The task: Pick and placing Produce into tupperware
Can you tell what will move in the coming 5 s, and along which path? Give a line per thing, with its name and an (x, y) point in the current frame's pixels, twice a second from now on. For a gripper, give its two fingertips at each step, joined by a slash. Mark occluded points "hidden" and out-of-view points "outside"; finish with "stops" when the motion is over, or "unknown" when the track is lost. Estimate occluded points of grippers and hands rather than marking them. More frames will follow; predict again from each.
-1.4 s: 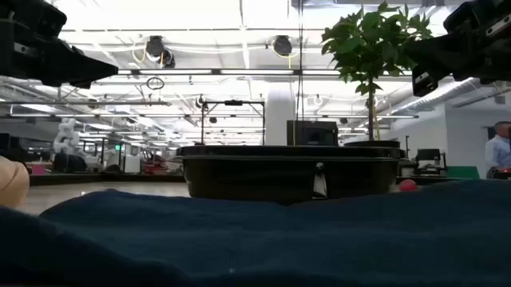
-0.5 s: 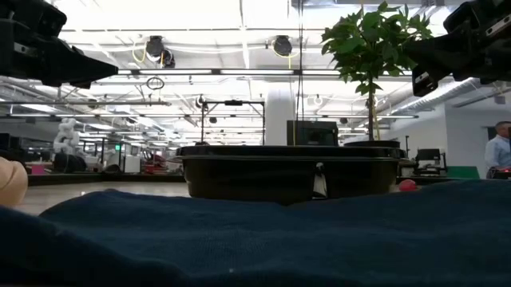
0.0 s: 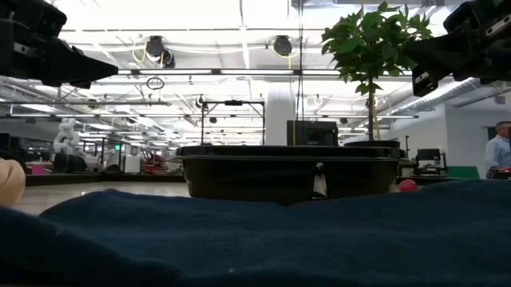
robot's left gripper: (116, 72)/(114, 71) (116, 72)/(114, 71) (116, 72)/(114, 71) (116, 72)/(114, 71) (117, 63)/(115, 63) (118, 56)/(116, 55) (114, 53)/(113, 53) (108, 52)/(108, 52) (118, 41)/(117, 40) (127, 49)/(125, 48) (127, 48)/(126, 48)
robot's right gripper: (401, 56)/(401, 56) (401, 56)/(401, 56) (401, 56)/(401, 56) (401, 56)/(401, 56) (401, 56)/(401, 56) (401, 56)/(401, 56) (401, 59)/(401, 59) (402, 62)/(402, 62) (399, 73)/(399, 73) stops

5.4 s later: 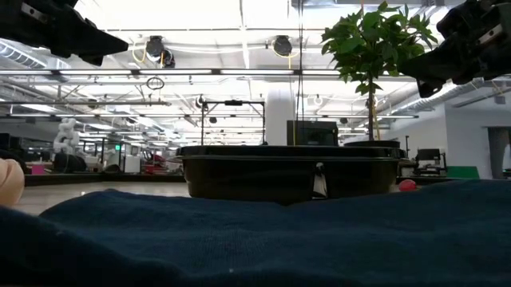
robot's right gripper: (398, 70)/(398, 70) (390, 81)/(390, 81) (390, 102)/(390, 102) (410, 114)/(410, 114) (414, 130)/(414, 130) (404, 140)/(402, 142) (409, 164)/(402, 163) (402, 176)/(399, 176) (401, 180)/(404, 179) (401, 183)/(406, 183) (402, 191)/(409, 191)

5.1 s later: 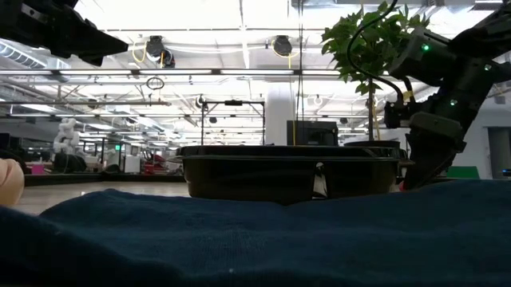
red strawberry: (407, 187) (407, 187) (407, 187) (407, 186) (401, 171) (392, 148) (389, 138) (389, 137) (380, 132) (352, 120) (314, 105)
robot's right gripper: (402, 192)/(409, 192) (404, 194)/(405, 190) (400, 191)/(401, 188) (400, 189)/(400, 188) (390, 174)/(389, 173) (388, 152)/(386, 153) (386, 140)/(383, 141) (385, 140)/(383, 141) (381, 138)/(379, 139) (354, 120)/(353, 122) (311, 108)/(310, 110)

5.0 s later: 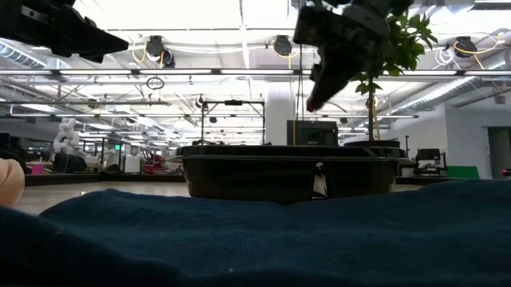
red strawberry: (314, 105) (286, 73) (268, 92) (255, 129) (241, 135) hidden hidden hidden hidden hidden hidden
robot's right gripper: (311, 108)/(310, 110) (288, 69)/(287, 73) (265, 98)/(263, 101) (256, 137)/(254, 138) (244, 153)/(242, 154) (241, 166)/(239, 165) (240, 175)/(239, 175) (246, 187)/(245, 186) (246, 187)/(245, 186) (246, 187)/(244, 185) (242, 137)/(241, 137)

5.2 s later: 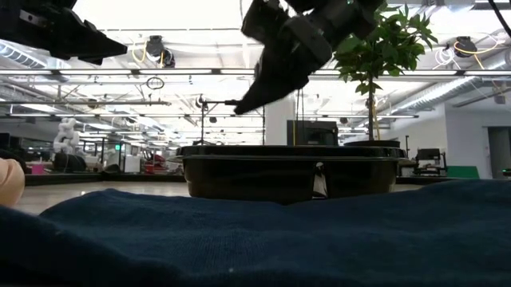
robot's right gripper: (238, 115)/(238, 115) (285, 77)/(285, 77) (336, 68)/(336, 68) (350, 69)/(350, 69) (369, 54)/(369, 54) (374, 72)/(374, 72) (382, 84)/(382, 84) stops

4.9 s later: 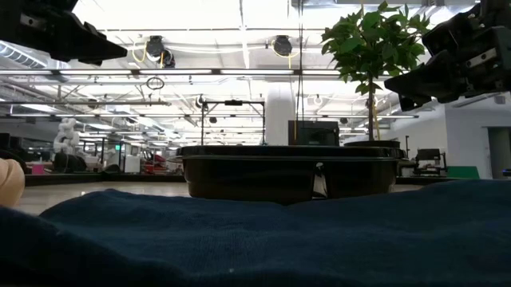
round beige produce: (3, 183) (3, 183) (3, 183) (3, 183) (3, 183) (3, 183) (3, 183) (3, 183) (3, 183) (2, 174) (0, 157)
robot's left gripper: (126, 55)/(124, 54) (116, 46)/(113, 45) (115, 36)/(112, 34) outside outside outside (101, 84)/outside (80, 149)/outside (51, 191)/outside (50, 220)/outside (2, 191)/outside

